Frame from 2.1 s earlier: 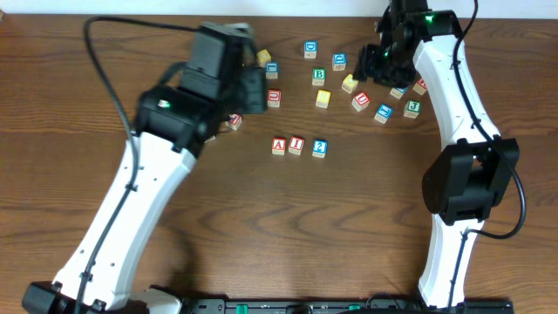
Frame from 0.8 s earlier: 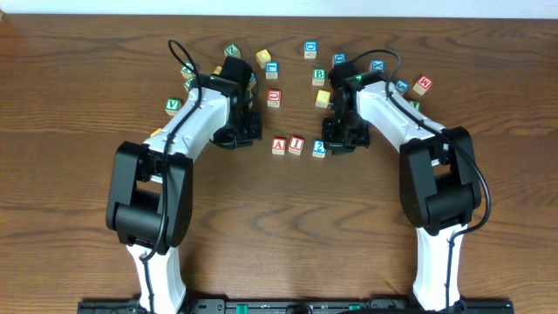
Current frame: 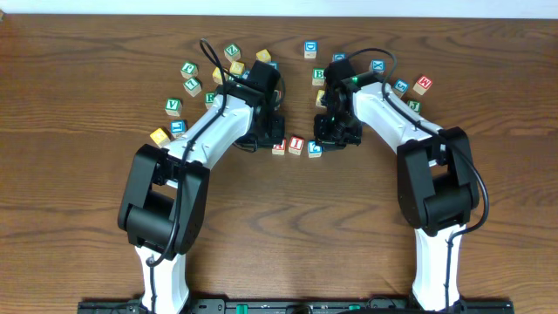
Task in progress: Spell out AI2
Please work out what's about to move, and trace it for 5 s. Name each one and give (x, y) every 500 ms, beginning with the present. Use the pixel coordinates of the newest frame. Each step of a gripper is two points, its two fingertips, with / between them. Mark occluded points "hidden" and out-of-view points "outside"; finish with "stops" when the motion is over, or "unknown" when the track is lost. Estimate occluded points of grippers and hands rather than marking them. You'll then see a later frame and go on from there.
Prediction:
robot's left gripper: (271, 141)/(272, 142) (276, 145)/(278, 145) (279, 138)/(281, 138) (279, 138)/(281, 138) (276, 128)/(278, 128) (247, 98)/(248, 98) (221, 93)/(222, 93) (221, 96)/(222, 95) stops
robot's right gripper: (322, 148)/(322, 148) (314, 145)/(314, 145) (316, 141)/(316, 141) (316, 140)/(316, 140) (317, 131)/(317, 131) (301, 109)/(301, 109) (290, 116)/(290, 116) (292, 125)/(292, 125) (290, 129)/(290, 129) (290, 128)/(290, 128) (284, 120)/(285, 121)

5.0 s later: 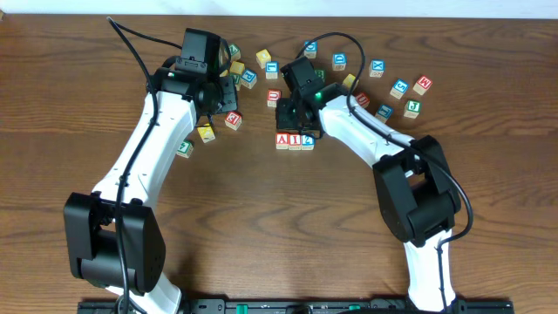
robot's left gripper: (220, 98)/(222, 97) (220, 98)/(222, 97) (220, 98)/(222, 97) (220, 98)/(222, 97) (220, 98)/(222, 97) (220, 98)/(222, 97) (200, 95)/(201, 94) stops
robot's right gripper: (285, 120)/(285, 120) (280, 126)/(280, 126) (281, 128)/(281, 128) (281, 129)/(281, 129) (282, 130)/(282, 130) (279, 125)/(279, 125) (269, 129)/(269, 129) (269, 137)/(270, 137) (271, 136)/(271, 136) (286, 129)/(287, 129) (319, 132)/(320, 132)

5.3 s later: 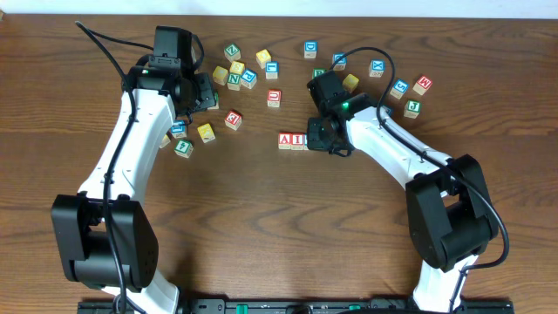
robot's left gripper: (198, 97)/(199, 97) (198, 97)/(199, 96) (198, 97)/(199, 96) (198, 96)/(199, 96) (198, 96)/(199, 96) (198, 96)/(199, 96) (198, 96)/(199, 96) (198, 96)/(199, 96) (156, 79)/(192, 74) (122, 73)/(178, 65) (122, 73)/(178, 65)
robot's right gripper: (321, 142)/(322, 142) (321, 139)/(322, 139) (321, 137)/(323, 138) (319, 136)/(321, 136) (322, 138)/(322, 138) (321, 138)/(321, 138) (319, 137)/(319, 137) (318, 137)/(318, 137) (348, 92)/(369, 93) (388, 125)/(443, 123) (401, 174)/(457, 173)

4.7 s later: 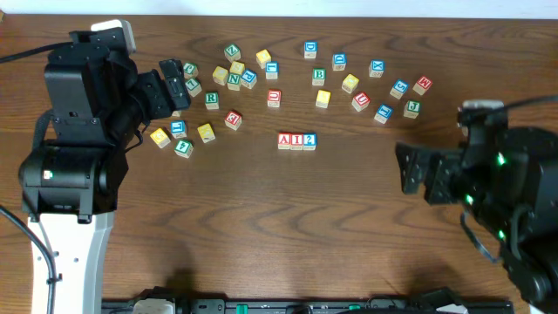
robot's left gripper: (122, 73)/(178, 65) (122, 73)/(179, 65) (122, 73)/(179, 65) (122, 73)/(179, 65) (122, 73)/(179, 65) (122, 73)/(179, 65) (122, 73)/(179, 65) (118, 87)/(175, 81) (133, 153)/(185, 153) (143, 176)/(191, 179) (141, 176)/(191, 180)
robot's right gripper: (398, 149)/(454, 147) (407, 159)/(465, 159) (420, 141)/(474, 144) (405, 170)/(452, 170) (398, 178)/(444, 177) stops

